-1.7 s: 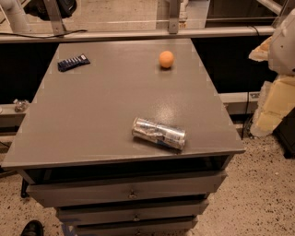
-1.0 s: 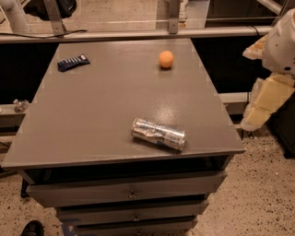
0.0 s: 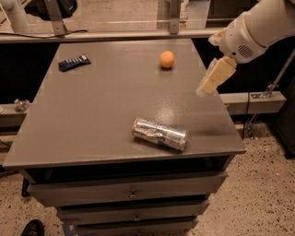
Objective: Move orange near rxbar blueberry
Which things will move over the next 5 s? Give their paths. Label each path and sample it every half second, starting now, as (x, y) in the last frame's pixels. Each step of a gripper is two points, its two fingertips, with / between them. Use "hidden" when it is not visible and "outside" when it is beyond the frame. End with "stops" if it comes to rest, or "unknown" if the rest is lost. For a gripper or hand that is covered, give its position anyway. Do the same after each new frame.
orange: (166, 59) (166, 59) (166, 59) (166, 59) (166, 59) (166, 59) (166, 59) (166, 59) (166, 59) (162, 52) (158, 45)
robot gripper: (200, 94)/(209, 40) (192, 87)/(206, 37) (184, 80)/(202, 34) (176, 71)/(198, 31) (168, 63)/(195, 29) (162, 64)/(187, 35) (155, 66)/(180, 41) (155, 67)/(176, 45) (158, 65)/(169, 53) (154, 57)/(164, 45) (151, 50)/(160, 37)

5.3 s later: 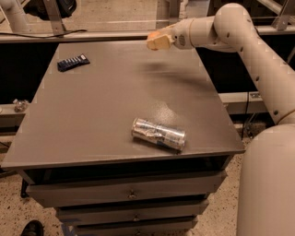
orange: (155, 40) (141, 38) (120, 38) (103, 40) (93, 43) (84, 46) (79, 51) (80, 56) (81, 59) stops
robot gripper: (148, 45)/(157, 32) (134, 44)/(142, 31) (113, 45)/(120, 30) (96, 47)/(103, 31) (86, 50)/(93, 34) (78, 53)/(84, 37) (72, 57)/(79, 42) (74, 62)/(80, 46) (74, 65)/(81, 50) (74, 66)/(82, 50) (76, 65)/(84, 50)

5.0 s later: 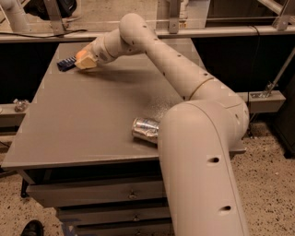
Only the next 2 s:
robot gripper: (76, 65)/(84, 50) (75, 75)/(91, 42) (80, 75)/(99, 38) (100, 67)/(122, 33) (124, 62)/(143, 29)

